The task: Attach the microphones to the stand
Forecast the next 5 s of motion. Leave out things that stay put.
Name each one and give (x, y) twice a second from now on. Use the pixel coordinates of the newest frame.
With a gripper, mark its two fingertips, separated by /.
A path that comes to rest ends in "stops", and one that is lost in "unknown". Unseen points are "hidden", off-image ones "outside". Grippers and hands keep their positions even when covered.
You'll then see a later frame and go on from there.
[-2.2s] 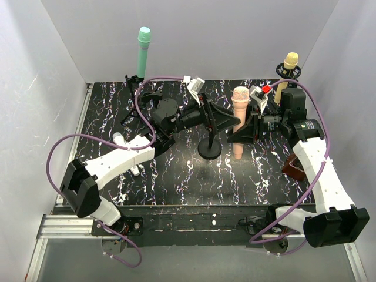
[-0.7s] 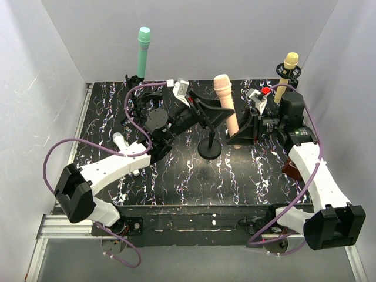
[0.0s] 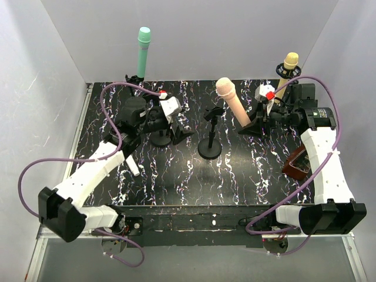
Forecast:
pink microphone: (234, 104) (231, 109) (232, 110) (227, 103) (220, 104) (218, 106) stops
robot's left gripper: (187, 112)/(195, 133) (203, 103)/(207, 123) (212, 107)/(212, 121) (212, 115)/(212, 119) (212, 114)/(212, 119) (212, 113)/(212, 119) (210, 109)/(211, 126) (201, 105)/(206, 124) (180, 120)/(189, 138) (168, 135)/(180, 149) (163, 142)/(177, 151)
robot's right gripper: (238, 131)/(240, 124) (238, 135)/(238, 127) (237, 136)/(238, 128) (235, 125)/(236, 118) (227, 130)/(227, 124) (228, 131)/(229, 124) (231, 131)/(232, 125) (232, 137)/(236, 123) (238, 128)/(244, 110) (245, 115)/(254, 97) (229, 117)/(234, 97)

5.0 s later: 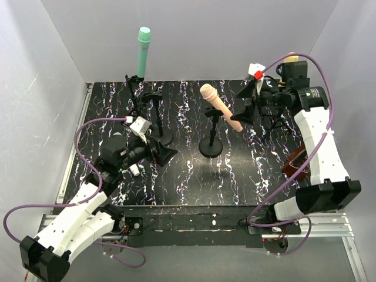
pink microphone: (220, 107) (220, 107) (220, 107) (231, 97) (257, 77) (260, 80) (261, 79) stops
black round-base microphone stand: (211, 133) (211, 133) (211, 133) (223, 123) (248, 101) stops
robot's left gripper: (163, 141)/(177, 151) (159, 143)/(174, 152) (157, 143)/(172, 151) (154, 143)/(170, 152) (154, 143)/(170, 151) (153, 143)/(169, 151) (154, 144)/(170, 150) (149, 138)/(166, 141) (138, 104)/(152, 107) (142, 95)/(154, 102) (150, 98)/(154, 101)
robot's right gripper: (231, 117)/(236, 97) (216, 117)/(220, 100) (214, 116)/(217, 106) (223, 103)/(227, 95) (248, 83)/(255, 77) (247, 83)/(260, 73) (258, 82)/(274, 69) (239, 136)/(245, 121) (234, 158)/(235, 145) (234, 162)/(234, 151) (234, 162)/(234, 151)

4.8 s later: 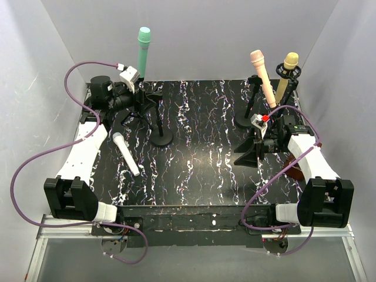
black round-base microphone stand: (159, 120) (160, 121) (195, 138) (203, 141) (201, 139) (201, 139) (201, 139) (202, 142) (202, 145) stops
robot's left gripper: (148, 98)/(156, 104) (154, 99)/(155, 100) (192, 117)/(195, 117) (205, 118)/(208, 119) (189, 111)/(210, 119) (169, 110)/(169, 110) (191, 118)/(191, 118) (209, 130)/(216, 140) (193, 126)/(201, 145) (190, 117)/(195, 140) (201, 113)/(204, 131)

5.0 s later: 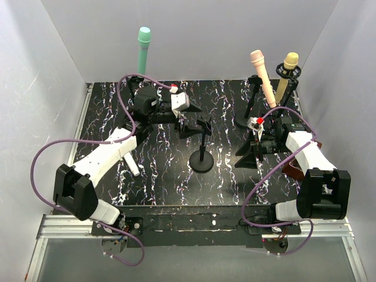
white microphone: (126, 153) (126, 153) (126, 153) (126, 153) (126, 153) (126, 153) (126, 153) (126, 153) (126, 152) (144, 124) (171, 94)
black round-base microphone stand: (202, 146) (204, 147) (199, 142) (195, 141) (194, 145) stops
robot's left gripper: (202, 113)/(204, 131) (204, 120)/(205, 126) (196, 116)/(199, 120) (198, 119)/(199, 121) (184, 114)/(195, 126) (166, 126)/(184, 138) (131, 138)/(148, 131) (122, 157)/(134, 150) (126, 154)/(130, 152) (131, 136)/(136, 134) (174, 92)/(178, 95)
robot's right gripper: (235, 165)/(236, 155) (235, 165)/(236, 155) (235, 165)/(236, 155) (235, 165)/(236, 155) (235, 166)/(236, 156) (235, 166)/(236, 156) (235, 166)/(236, 156) (235, 166)/(236, 156) (235, 166)/(236, 156) (237, 166)/(238, 155) (245, 137)/(247, 116)

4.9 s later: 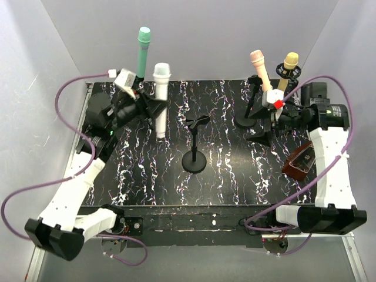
white microphone: (161, 99) (234, 78) (252, 79) (246, 72) (243, 76) (238, 90) (231, 99) (223, 105) (221, 105) stops
robot's left gripper: (164, 99)/(168, 101) (233, 79)/(238, 84) (252, 78)/(258, 82) (247, 72)/(254, 75) (245, 76)/(251, 78) (195, 81)/(212, 100) (183, 106)/(190, 123) (187, 117)/(191, 137) (188, 112)/(193, 133) (187, 113)/(193, 133) (183, 112)/(190, 133)
robot's right gripper: (245, 139)/(248, 118) (241, 122)/(242, 106) (239, 108)/(243, 97) (237, 104)/(237, 98) (235, 107)/(235, 103) (237, 118)/(239, 112) (236, 125)/(237, 117) (230, 127)/(231, 119) stops

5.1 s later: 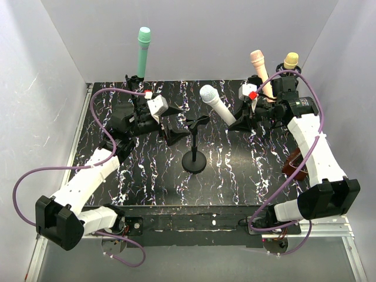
white microphone: (218, 106) (218, 106) (214, 107) (211, 107) (204, 112) (205, 116) (206, 120) (206, 122) (206, 122) (202, 119) (172, 99)
black round-base microphone stand: (194, 146) (194, 146) (194, 146) (195, 145) (196, 147) (196, 149) (196, 152) (196, 153) (196, 153) (192, 150) (167, 134)
robot's left gripper: (182, 112)/(190, 132) (182, 112)/(190, 131) (190, 115)/(195, 134) (195, 124)/(197, 131) (195, 126)/(197, 132) (196, 127)/(197, 133) (192, 121)/(198, 137) (184, 130)/(190, 149) (189, 137)/(195, 154) (198, 140)/(202, 148) (188, 133)/(188, 134)
robot's right gripper: (228, 128)/(228, 121) (228, 128)/(228, 120) (225, 129)/(225, 122) (221, 129)/(221, 123) (215, 135)/(215, 128) (208, 141)/(207, 134) (205, 143)/(204, 134) (215, 148)/(214, 131) (220, 156)/(220, 137) (221, 154)/(221, 136) (224, 154)/(224, 136)

